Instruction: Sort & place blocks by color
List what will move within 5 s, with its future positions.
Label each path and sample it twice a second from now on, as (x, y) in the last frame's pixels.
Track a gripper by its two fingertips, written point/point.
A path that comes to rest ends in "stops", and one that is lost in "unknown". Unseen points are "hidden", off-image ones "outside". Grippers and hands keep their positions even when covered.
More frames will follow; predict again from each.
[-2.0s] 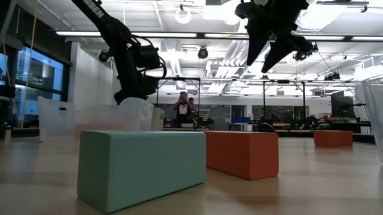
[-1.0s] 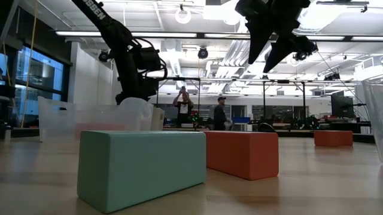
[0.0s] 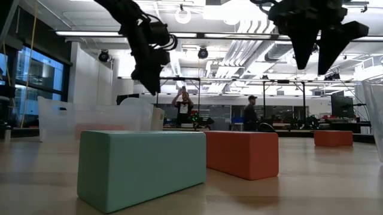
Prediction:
red block: (327, 139) (327, 139) (327, 139) (327, 139) (327, 139) (323, 137) (297, 116) (242, 63) (229, 44) (226, 38) (222, 32)
robot's left gripper: (155, 94)/(158, 92) (165, 86)/(168, 84) (166, 86)/(170, 83) (166, 86)/(170, 83) (166, 86)/(170, 83) (168, 85)/(172, 82) (169, 84)/(173, 81) (178, 76)/(180, 68) (205, 43)/(204, 31) (214, 32)/(212, 20) (214, 32)/(212, 20)
robot's right gripper: (301, 71)/(321, 75) (323, 104)/(345, 105) (328, 130)/(348, 128) (322, 136)/(339, 133) (320, 142)/(338, 140) (326, 142)/(334, 141) (295, 120)/(302, 121) (239, 60)/(243, 65) (230, 41)/(233, 48) (225, 26)/(226, 35) (222, 25)/(223, 34)

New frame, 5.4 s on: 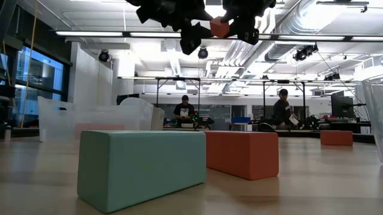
red block: (220, 27) (220, 28) (218, 27) (217, 27) (215, 29) (184, 66) (144, 81) (111, 98) (104, 108) (107, 112) hidden
robot's left gripper: (214, 32)/(212, 19) (215, 36)/(212, 17) (215, 36)/(213, 17) (218, 29)/(217, 20) (216, 29)/(215, 25) (188, 66)/(188, 64) (139, 81)/(139, 80) (108, 99)/(108, 98) (104, 111)/(103, 111) (109, 112)/(108, 112) (110, 112)/(108, 112)
robot's right gripper: (221, 24)/(222, 34) (223, 26)/(224, 35) (219, 22)/(220, 32) (218, 22)/(219, 31) (217, 21)/(220, 36) (217, 26)/(222, 43) (219, 30)/(225, 46) (219, 33)/(225, 48) stops

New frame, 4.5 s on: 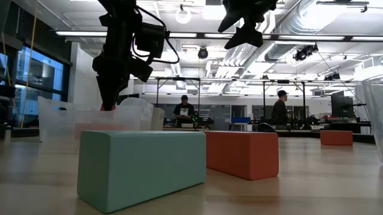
robot's left gripper: (109, 112)/(108, 112) (110, 112)/(108, 112) (110, 111)/(109, 111) (133, 78)/(133, 76) (144, 51)/(145, 49) (142, 36)/(145, 35) (140, 34)/(144, 33) stops
robot's right gripper: (219, 33)/(225, 48) (219, 34)/(225, 49) (218, 39)/(226, 52) (218, 47)/(229, 58) (209, 38)/(219, 48) (206, 23)/(214, 31) (210, 4)/(218, 11) (201, 49)/(209, 55) (203, 93)/(212, 96) (204, 117)/(214, 119) (206, 125)/(215, 126)

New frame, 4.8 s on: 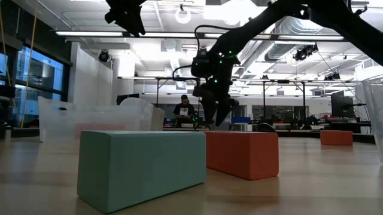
green block: hidden hidden hidden hidden hidden (210, 115) (199, 83) (191, 58) stops
robot's left gripper: (139, 36)/(144, 34) (139, 36)/(144, 34) (139, 36)/(144, 34) (139, 36)/(144, 34) (139, 36)/(144, 34) (139, 36)/(144, 34) (143, 36)/(149, 31) (161, 44)/(167, 37) (170, 55)/(176, 46) (177, 55)/(183, 47) (181, 58)/(187, 50)
robot's right gripper: (207, 125)/(216, 126) (205, 128)/(214, 130) (204, 133)/(213, 134) (205, 139)/(214, 139) (210, 139)/(214, 139) (205, 122)/(209, 124) (195, 79)/(198, 82) (186, 56)/(188, 58) (186, 55)/(187, 56) (187, 56)/(188, 57) (185, 54)/(186, 55)

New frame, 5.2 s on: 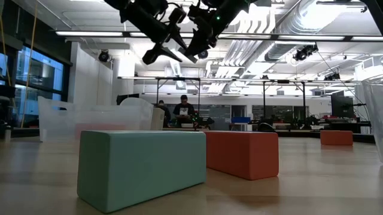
green block: (188, 56) (188, 56) (184, 61) (161, 74) (123, 92) (116, 106) (121, 119) hidden hidden hidden hidden
robot's left gripper: (182, 59)/(188, 52) (187, 53)/(187, 53) (186, 55)/(186, 55) (162, 74)/(162, 74) (126, 89)/(126, 89) (117, 102)/(117, 102) (118, 115)/(119, 115) (120, 115)/(121, 115) (118, 113)/(122, 114) (131, 86)/(135, 86) (134, 40)/(137, 37)
robot's right gripper: (185, 54)/(187, 56) (186, 55)/(187, 56) (186, 56)/(189, 57) (190, 49)/(195, 51) (194, 45)/(200, 47) (194, 45)/(200, 47) (194, 45)/(200, 47) (194, 45)/(200, 47) (205, 42)/(211, 43) (224, 23)/(232, 29) (222, 19)/(231, 27)

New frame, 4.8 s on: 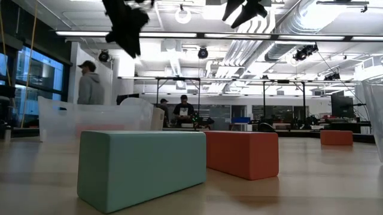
flat olive-green block: hidden hidden hidden hidden hidden hidden hidden hidden (194, 97) (199, 63) (212, 57)
robot's left gripper: (135, 57)/(139, 56) (128, 22)/(130, 18) (126, 17)/(128, 12) stops
robot's right gripper: (223, 21)/(231, 28) (215, 20)/(226, 29) (199, 63)/(210, 68) (194, 102)/(206, 105) (194, 121)/(206, 123) (198, 134)/(210, 134) (203, 139)/(212, 139) (206, 137)/(211, 137) (193, 98)/(197, 99) (201, 65)/(205, 66) (221, 56)/(225, 56)

